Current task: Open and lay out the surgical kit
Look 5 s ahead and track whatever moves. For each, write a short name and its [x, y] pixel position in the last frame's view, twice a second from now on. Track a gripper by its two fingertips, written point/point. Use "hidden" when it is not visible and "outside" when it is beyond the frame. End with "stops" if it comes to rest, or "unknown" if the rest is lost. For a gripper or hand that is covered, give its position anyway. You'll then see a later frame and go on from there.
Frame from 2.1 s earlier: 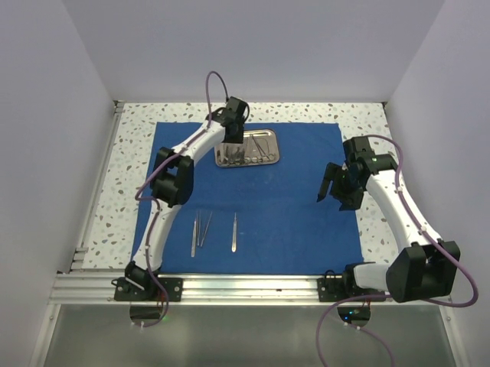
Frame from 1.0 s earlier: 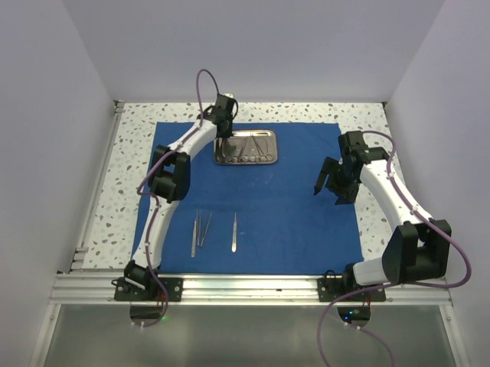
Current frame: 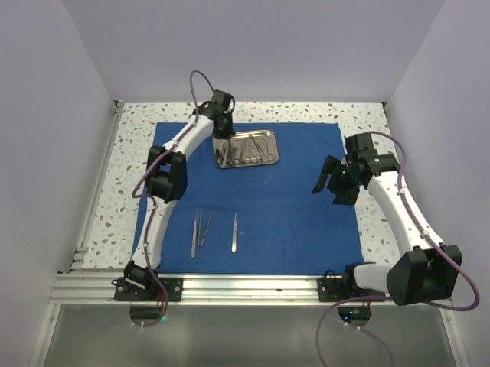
steel scalpel handle with narrow tip: [225, 153] [223, 148] [243, 198] [243, 199] [243, 199] [243, 199] [244, 199] [245, 200] [243, 203] [241, 219] [240, 242]
robot's left gripper: [230, 138]/[230, 138] [222, 131]/[222, 131] [238, 173]/[238, 173] [228, 207]/[234, 207] [243, 192]/[252, 192] [239, 192]/[246, 192] [237, 197]/[243, 197] [243, 197]/[249, 196] [245, 197]/[245, 197] [243, 207]/[243, 207] [237, 236]/[243, 236]
robot's right gripper: [313, 192]/[333, 201] [310, 190]/[329, 200] [308, 193]/[327, 203] [308, 205]/[327, 214] [312, 208]/[332, 217] [314, 210]/[335, 218] [312, 211]/[332, 218] [312, 212]/[333, 218] [311, 212]/[333, 217] [309, 213]/[331, 217] [309, 217]/[331, 221]

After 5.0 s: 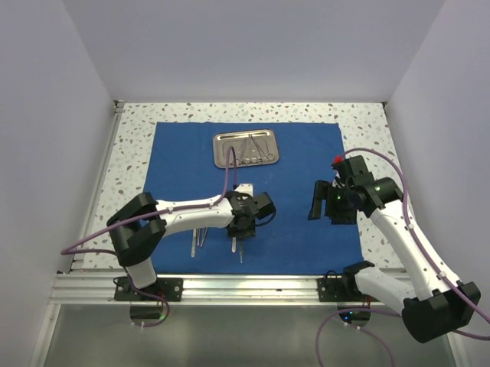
steel scissors: [240, 153] hidden [240, 153] [239, 153] [238, 153] [231, 153] [227, 153] [228, 151] [245, 156] [283, 216] [296, 243]
robot's left gripper: [236, 234]/[246, 234] [222, 179]/[237, 177] [223, 141]/[236, 140] [233, 142]/[244, 141] [234, 143]/[244, 144] [219, 141]/[221, 141] [224, 141]/[224, 141] [230, 139]/[230, 139] [245, 137]/[245, 137] [297, 210]/[297, 210] [290, 211]/[303, 211]
robot's right gripper: [309, 217]/[331, 221] [311, 217]/[333, 221] [311, 208]/[334, 213] [313, 206]/[335, 211] [315, 203]/[337, 209] [315, 203]/[337, 209] [315, 203]/[337, 209] [315, 203]/[336, 209] [319, 203]/[341, 210] [332, 213]/[357, 222] [332, 219]/[356, 228]

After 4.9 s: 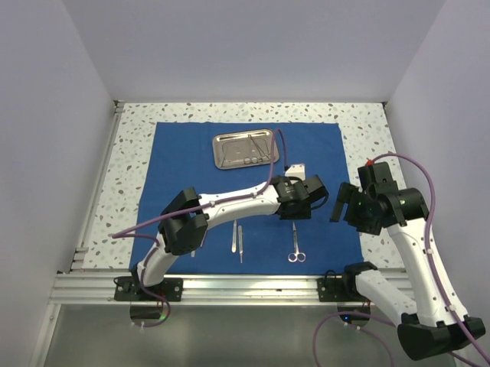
flat steel scalpel handle: [237, 161] [237, 161] [237, 161] [237, 161] [236, 162] [236, 162] [236, 162] [236, 161] [234, 162] [231, 162] [229, 169]
robot's left gripper: [291, 215]/[303, 215] [252, 160]/[263, 160] [229, 150]/[240, 153] [222, 154]/[232, 156] [223, 159]/[231, 160] [223, 164]/[230, 165] [224, 160]/[226, 160] [226, 163]/[232, 163] [229, 169]/[231, 169] [231, 166]/[231, 166] [228, 175]/[228, 175]
robot's right gripper: [332, 219]/[357, 228] [330, 216]/[355, 224] [325, 209]/[350, 217] [324, 206]/[348, 213] [324, 205]/[348, 212] [323, 206]/[347, 214] [323, 207]/[348, 214] [323, 206]/[347, 213] [322, 209]/[346, 215] [320, 210]/[345, 215] [317, 209]/[342, 215]

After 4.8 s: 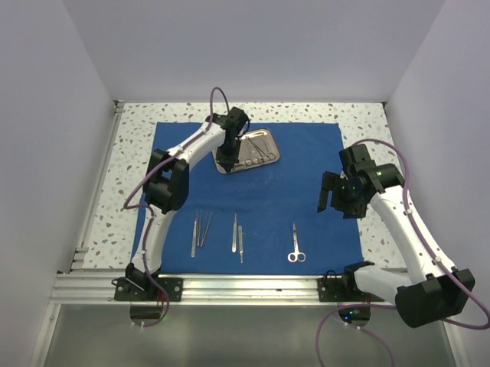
flat steel scalpel handle: [229, 162] [229, 183] [242, 244] [246, 246] stops
robot's left gripper: [230, 171]/[230, 171] [232, 193]/[232, 193] [241, 253]/[242, 254] [239, 220]/[264, 220] [201, 191]/[225, 190] [198, 194]/[222, 194] [194, 196]/[217, 196] [186, 185]/[209, 186] stops
robot's right gripper: [319, 210]/[343, 216] [316, 209]/[341, 215] [316, 211]/[340, 217] [304, 191]/[328, 197] [269, 138]/[290, 141] [258, 150]/[277, 148] [254, 152]/[271, 150] [252, 149]/[266, 147] [264, 161]/[268, 161] [260, 160]/[264, 159] [253, 146]/[258, 146]

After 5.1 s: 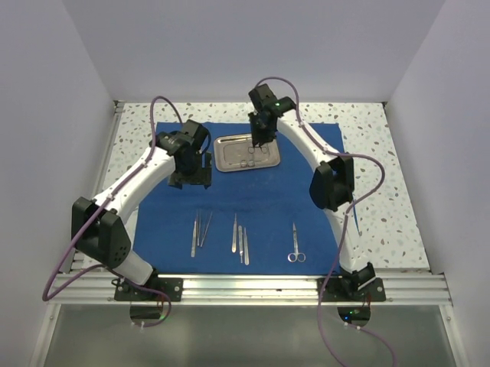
steel tray: [247, 152] [247, 152] [247, 152] [247, 152] [247, 152] [247, 152] [248, 156] [252, 164] stops
ring-handled steel forceps: [258, 141] [284, 192] [303, 232] [302, 235] [302, 235] [302, 235] [302, 236] stops
steel scissors: [247, 154] [247, 154] [247, 154] [247, 154] [247, 154] [247, 155] [249, 160] [253, 168] [254, 170] [254, 169] [271, 198]
robot's left gripper: [184, 187]/[206, 187] [187, 181]/[209, 181] [192, 180]/[214, 180] [189, 183]/[211, 183] [185, 186]/[206, 186] [180, 187]/[202, 188] stops
robot's right gripper: [255, 145]/[260, 145] [300, 214]/[305, 213] [295, 235]/[309, 236] [265, 168]/[283, 168] [235, 151]/[249, 151] [241, 147]/[251, 147] [250, 161]/[252, 161] [251, 174]/[259, 173] [257, 179]/[258, 179] [254, 175]/[256, 175] [273, 182]/[275, 182]

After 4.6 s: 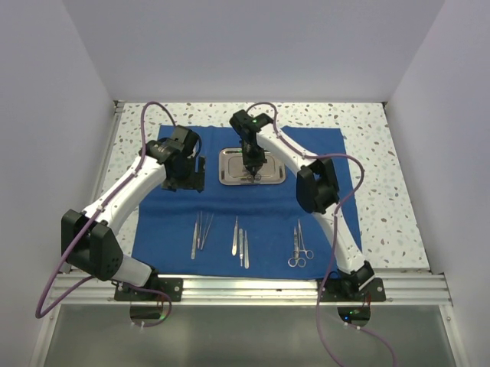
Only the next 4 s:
blue surgical drape: [248, 202] [248, 202] [248, 202] [248, 202] [248, 202] [247, 198] [246, 188] stops
steel tray: [252, 166] [252, 166] [252, 166] [252, 166] [252, 166] [251, 161] [248, 151] stops
steel scalpel handle with narrow tip: [241, 247] [241, 247] [241, 247] [241, 247] [241, 247] [239, 243] [239, 232] stops
steel scissors: [296, 248] [296, 248] [296, 248] [296, 248] [296, 248] [294, 244] [293, 231] [292, 227] [292, 227]
flat steel scalpel handle: [247, 249] [247, 249] [247, 249] [247, 249] [247, 249] [244, 245] [244, 234] stops
ring-handled steel forceps: [303, 239] [303, 239] [303, 239] [303, 239] [303, 239] [301, 236] [299, 224] stops
steel scissors: [253, 169] [277, 208] [299, 245] [299, 245] [299, 245] [298, 242] [297, 229] [296, 225] [296, 225]
slim steel scalpel: [235, 236] [235, 236] [235, 236] [235, 236] [235, 236] [233, 232] [233, 222] stops
narrow steel tweezers: [194, 239] [194, 239] [194, 239] [194, 239] [194, 239] [193, 234] [194, 225] stops
V-shaped steel tweezers: [204, 231] [204, 231] [204, 231] [204, 231] [204, 231] [202, 227] [202, 217] stops
robot's left gripper: [178, 190]/[200, 190] [180, 185]/[202, 186] [187, 166]/[209, 166] [183, 151]/[202, 150] [190, 145]/[202, 143] [199, 140]/[199, 140] [193, 131]/[193, 131] [173, 121]/[192, 110] [162, 143]/[183, 134]
robot's right gripper: [253, 172]/[255, 172] [290, 201]/[292, 201] [293, 242]/[310, 242] [288, 158]/[305, 162] [288, 148]/[300, 151] [294, 146]/[294, 146] [289, 134]/[289, 134] [288, 130]/[310, 137] [280, 133]/[307, 137]

